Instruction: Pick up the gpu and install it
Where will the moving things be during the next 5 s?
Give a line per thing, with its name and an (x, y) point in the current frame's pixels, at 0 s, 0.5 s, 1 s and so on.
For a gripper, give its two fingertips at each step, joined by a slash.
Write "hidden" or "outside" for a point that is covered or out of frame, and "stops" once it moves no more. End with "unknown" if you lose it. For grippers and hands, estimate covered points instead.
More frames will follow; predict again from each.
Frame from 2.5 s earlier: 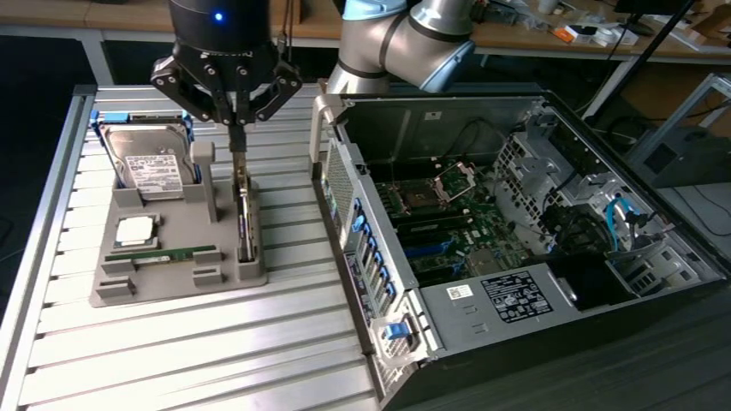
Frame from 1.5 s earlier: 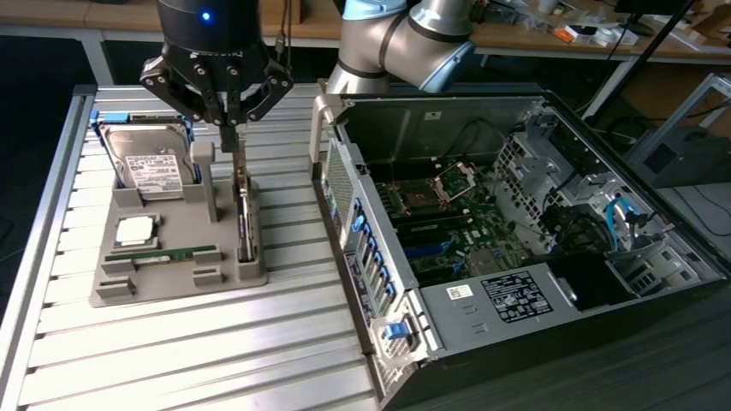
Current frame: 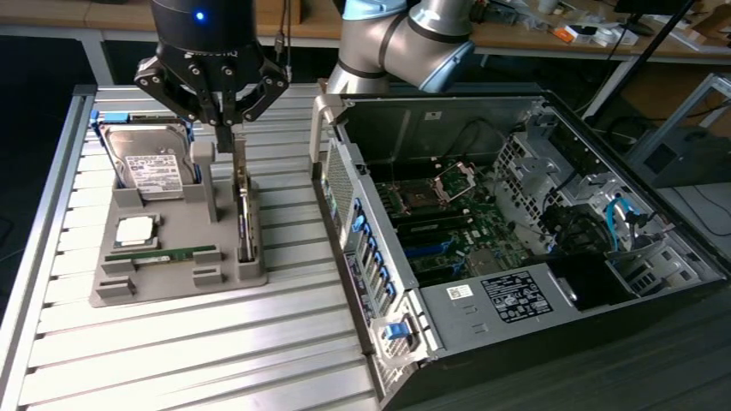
gripper: (227, 146)/(226, 146) (227, 146)/(226, 146) (238, 146)/(214, 146) (245, 145)/(207, 146) (245, 145)/(207, 146) (245, 148)/(207, 149) (246, 150)/(207, 151) (246, 151)/(207, 152) stops

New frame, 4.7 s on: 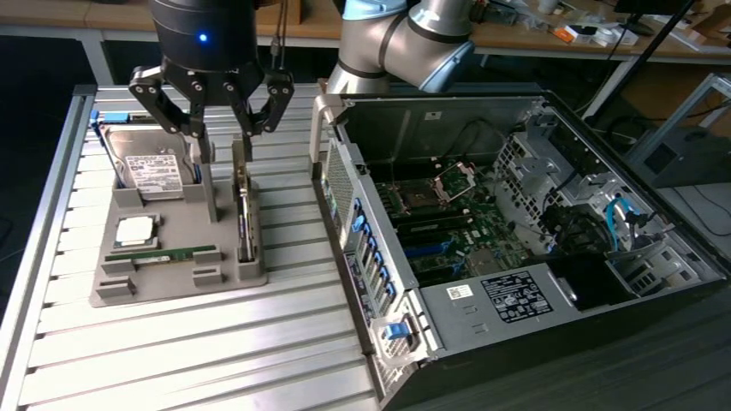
gripper: (246, 155)/(208, 157) (246, 157)/(208, 158) (246, 159)/(209, 160) (246, 162)/(209, 163) (246, 164)/(209, 165) (246, 165)/(210, 166) (247, 166)/(210, 168) stops

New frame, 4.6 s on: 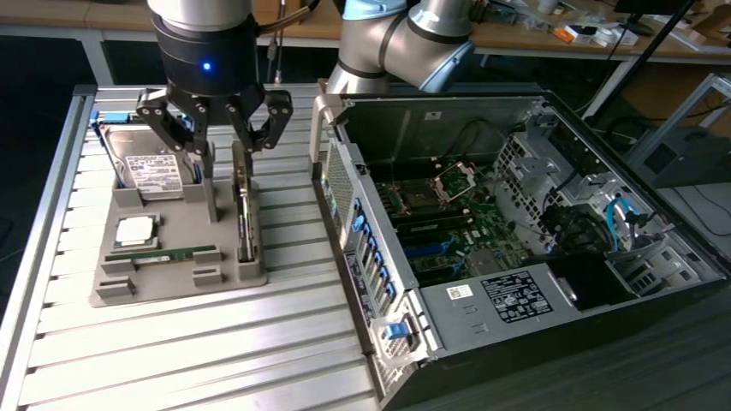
gripper: (247, 170)/(210, 172) (247, 172)/(211, 173) (247, 173)/(211, 175) (247, 174)/(211, 176) (247, 176)/(211, 177) (247, 177)/(211, 179) (247, 179)/(212, 180) (247, 180)/(212, 182) stops

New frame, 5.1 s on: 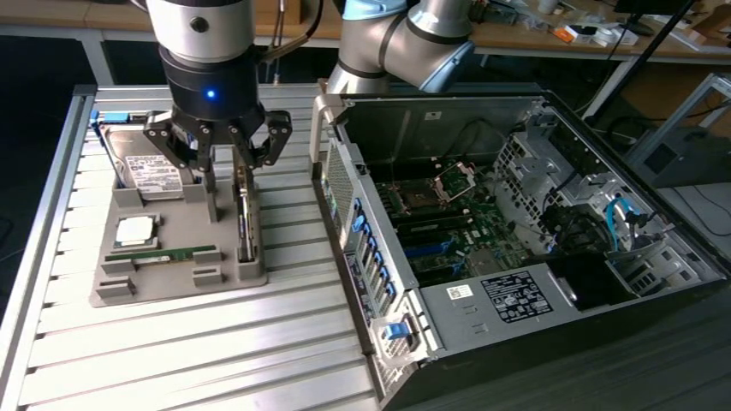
gripper: (247, 185)/(213, 187) (248, 186)/(213, 188) (248, 188)/(213, 190) (248, 190)/(213, 192) (248, 192)/(214, 193) (248, 193)/(214, 195) (248, 194)/(214, 196) (248, 196)/(214, 198) stops

